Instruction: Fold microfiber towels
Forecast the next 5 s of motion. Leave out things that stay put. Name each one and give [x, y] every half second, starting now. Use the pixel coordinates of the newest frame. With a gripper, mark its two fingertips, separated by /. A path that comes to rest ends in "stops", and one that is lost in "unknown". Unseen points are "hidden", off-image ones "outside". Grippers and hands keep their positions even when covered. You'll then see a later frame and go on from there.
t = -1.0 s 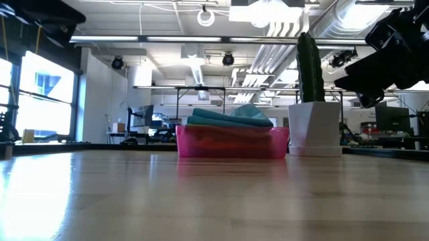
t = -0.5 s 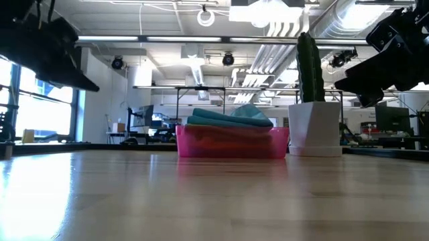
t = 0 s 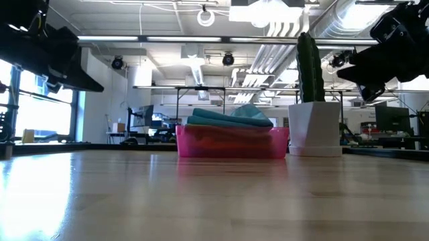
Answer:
robot's left gripper: [100, 86]/[100, 86] [97, 83]/[97, 83] [94, 85]/[94, 85] [89, 87]/[89, 87] stops
robot's right gripper: [347, 62]/[337, 74] [338, 45]/[331, 58] [328, 63]/[326, 73] stops

